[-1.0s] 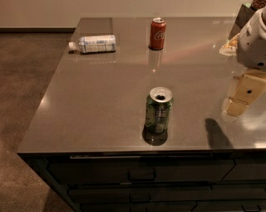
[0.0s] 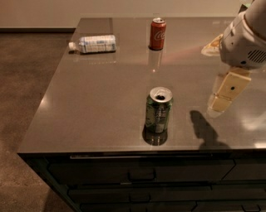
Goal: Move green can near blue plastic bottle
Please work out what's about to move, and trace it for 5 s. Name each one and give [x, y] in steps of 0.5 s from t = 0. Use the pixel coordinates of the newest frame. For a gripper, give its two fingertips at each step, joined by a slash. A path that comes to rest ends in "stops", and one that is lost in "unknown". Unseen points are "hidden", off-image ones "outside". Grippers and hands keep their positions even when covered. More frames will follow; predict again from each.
green soda can: [158, 110] [158, 110] [158, 110] [158, 110] [158, 110] [157, 106] [148, 91] [136, 73] [130, 66] [129, 57] [125, 49]
robot gripper: [212, 115]/[202, 52] [204, 119]/[190, 60] [195, 129]/[177, 72] [183, 131]/[163, 75] [169, 129]/[153, 82] [160, 116]/[150, 85] [148, 96]/[141, 71] [134, 79]/[131, 53] [126, 71]/[126, 46] [124, 61]/[126, 37] [121, 51]/[123, 30]

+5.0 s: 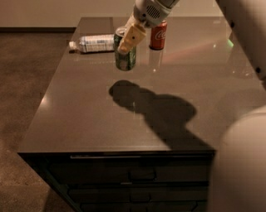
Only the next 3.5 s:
green soda can: [125, 49] [119, 44] [111, 39] [110, 41] [109, 42] [108, 44] [108, 45] [108, 46]
robot gripper: [121, 51]/[123, 30] [114, 45]/[118, 26] [104, 41]/[111, 24] [103, 42]/[111, 26] [101, 43]/[111, 28] [99, 44]/[112, 30] [94, 47]/[114, 32] [91, 49]/[115, 33]

